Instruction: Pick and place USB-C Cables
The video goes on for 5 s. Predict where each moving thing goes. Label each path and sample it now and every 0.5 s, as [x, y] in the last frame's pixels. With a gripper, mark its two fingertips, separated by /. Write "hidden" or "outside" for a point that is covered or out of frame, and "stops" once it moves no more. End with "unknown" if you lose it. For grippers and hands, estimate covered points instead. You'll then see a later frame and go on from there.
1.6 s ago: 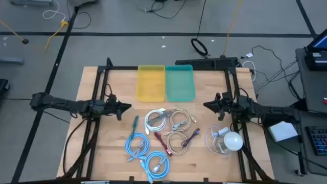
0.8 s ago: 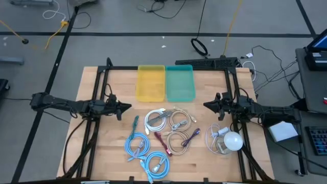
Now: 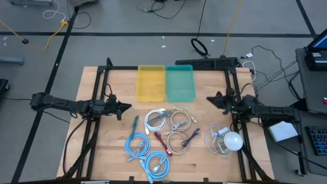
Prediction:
grey bundled cable: [159, 118] [159, 118] [159, 118] [159, 118] [159, 118] [159, 118] [159, 118] [159, 118] [159, 118] [167, 96] [173, 77]
robot's left gripper: [132, 106]/[132, 106] [132, 106]/[132, 106] [132, 105]/[132, 106] [116, 77]/[116, 77] [138, 85]/[138, 86] [151, 110]/[151, 113] [160, 110]/[161, 119] [159, 113]/[160, 121] [156, 116]/[156, 117] [172, 90]/[173, 90] [180, 80]/[180, 80]
robot's right gripper: [206, 98]/[206, 98] [235, 72]/[234, 71] [192, 87]/[192, 84] [182, 76]/[181, 73] [181, 76]/[180, 74] [180, 89]/[179, 87] [187, 93]/[187, 91] [191, 95]/[191, 92] [191, 99]/[191, 96] [189, 101]/[188, 98] [188, 100]/[188, 96]

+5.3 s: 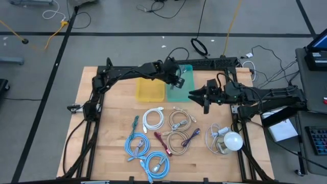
grey bundled cable: [177, 78] [176, 68] [172, 82] [169, 83] [168, 84] [174, 86] [176, 85] [180, 87] [179, 88] stops
robot's left gripper: [178, 81]/[178, 81] [174, 74]/[174, 75] [170, 90]/[170, 91] [156, 87]/[157, 88] [168, 90]/[168, 91] [174, 94]/[174, 95] [160, 99]/[161, 101] [142, 93]/[143, 96] [141, 95]/[142, 98] [139, 94]/[140, 97] [136, 119]/[137, 121]
robot's right gripper: [188, 96]/[189, 93] [179, 87]/[180, 84] [169, 90]/[169, 87] [169, 86]/[170, 81] [169, 86]/[170, 81] [169, 86]/[170, 81] [171, 82]/[171, 82] [181, 80]/[181, 80] [182, 85]/[183, 85] [175, 85]/[180, 81] [172, 83]/[173, 78]

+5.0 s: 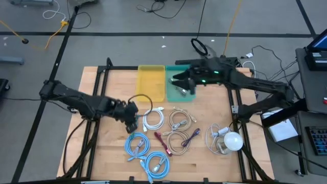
white coiled cable: [153, 120] [153, 120] [153, 120] [153, 120] [148, 128] [149, 98] [151, 83] [152, 88] stops
blue coiled cable: [137, 146] [137, 146] [137, 146] [137, 146] [133, 150] stops
small lavender bundled cable: [139, 148] [139, 148] [139, 148] [139, 148] [133, 150] stops
robot's left gripper: [136, 119]/[137, 121] [148, 119]/[150, 121] [147, 112]/[151, 117] [142, 111]/[148, 118] [141, 119]/[142, 120] [138, 86]/[140, 86] [143, 82]/[144, 82] [143, 81]/[147, 83] [143, 80]/[148, 84] [126, 122]/[131, 125] [121, 127]/[127, 131]
robot's right gripper: [172, 83]/[173, 78] [197, 93]/[194, 84] [195, 99]/[193, 92] [194, 100]/[192, 94] [194, 104]/[193, 97] [187, 107]/[186, 100] [189, 115]/[186, 109] [190, 114]/[188, 107] [190, 112]/[188, 106] [192, 103]/[192, 97] [191, 101]/[192, 96]

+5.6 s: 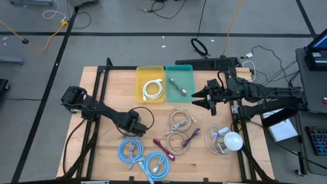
teal bundled cable: [131, 127] [143, 120] [163, 97] [164, 101] [177, 108] [182, 101] [188, 91] [190, 86] [188, 89] [185, 89] [184, 89]
robot's left gripper: [128, 124]/[132, 127] [145, 118]/[146, 119] [164, 97]/[164, 97] [165, 102]/[165, 103] [179, 108]/[179, 108] [179, 108]/[180, 109] [161, 121]/[163, 123] [157, 121]/[160, 124] [157, 120]/[160, 123] [156, 118]/[159, 120] [158, 122]/[160, 126]
robot's right gripper: [191, 102]/[191, 97] [191, 102]/[190, 97] [174, 104]/[171, 102] [172, 102]/[170, 99] [171, 101]/[169, 99] [171, 102]/[171, 102] [176, 89]/[176, 89] [186, 79]/[186, 79] [185, 84]/[185, 84] [178, 81]/[182, 78] [196, 105]/[192, 99]

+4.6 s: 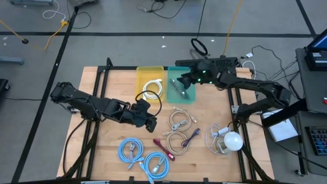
small silver bundled cable: [179, 125] [179, 125] [179, 125] [179, 125] [179, 125] [179, 125] [179, 125] [179, 121] hidden [186, 88] [188, 88]
robot's left gripper: [154, 116]/[157, 118] [161, 123]/[162, 127] [176, 117]/[177, 121] [168, 123]/[169, 127] [162, 121]/[164, 125] [151, 116]/[154, 120] [147, 118]/[150, 122] [146, 117]/[149, 121] [146, 113]/[149, 117] [145, 115]/[149, 119] [144, 116]/[148, 119]
robot's right gripper: [176, 79]/[180, 76] [202, 113]/[200, 106] [211, 120]/[213, 113] [196, 130]/[197, 122] [182, 128]/[182, 120] [180, 127]/[179, 121] [181, 127]/[180, 121] [179, 124]/[179, 123] [182, 81]/[183, 81] [187, 84]/[188, 84] [181, 85]/[185, 83]

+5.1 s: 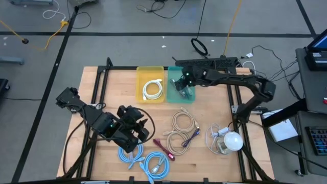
beige coiled cable: [184, 121] [184, 121] [184, 121] [184, 121] [184, 121] [184, 121] [184, 121] [184, 121] [184, 121] [184, 123] [185, 129]
purple bundled cable: [191, 137] [191, 137] [191, 137] [191, 137] [191, 137] [191, 137] [191, 137] [191, 137] [191, 137] [190, 140] [189, 145]
robot's left gripper: [144, 115]/[148, 119] [162, 117]/[165, 119] [165, 114]/[167, 117] [170, 121]/[173, 124] [198, 117]/[200, 121] [209, 111]/[210, 114] [193, 127]/[192, 127] [172, 137]/[173, 140] [172, 118]/[174, 121] [172, 111]/[178, 117] [173, 124]/[177, 130]
robot's right gripper: [178, 83]/[182, 81] [197, 115]/[195, 108] [212, 126]/[213, 119] [210, 124]/[211, 116] stops

